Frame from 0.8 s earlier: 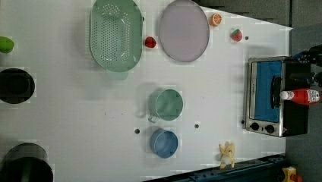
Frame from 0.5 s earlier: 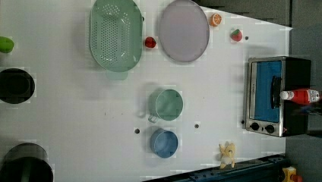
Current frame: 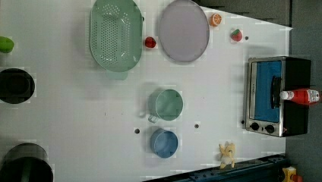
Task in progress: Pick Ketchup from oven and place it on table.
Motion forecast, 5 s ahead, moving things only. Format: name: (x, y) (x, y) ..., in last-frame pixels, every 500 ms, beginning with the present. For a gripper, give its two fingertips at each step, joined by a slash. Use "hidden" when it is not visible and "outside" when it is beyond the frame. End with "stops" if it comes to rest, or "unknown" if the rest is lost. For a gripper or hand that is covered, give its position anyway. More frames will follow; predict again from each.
red ketchup bottle: (301, 96) (301, 96) (301, 96) (302, 98) (303, 99) (304, 96) (306, 93) (308, 83) (310, 73) (293, 74) (257, 85)
black robot gripper: outside outside outside outside (311, 89)/(309, 112) (309, 87)/(307, 107) (312, 85)/(309, 101) (313, 70)/(314, 86) (315, 55)/(319, 71) (296, 56)/(303, 71) (258, 70)/(267, 85)

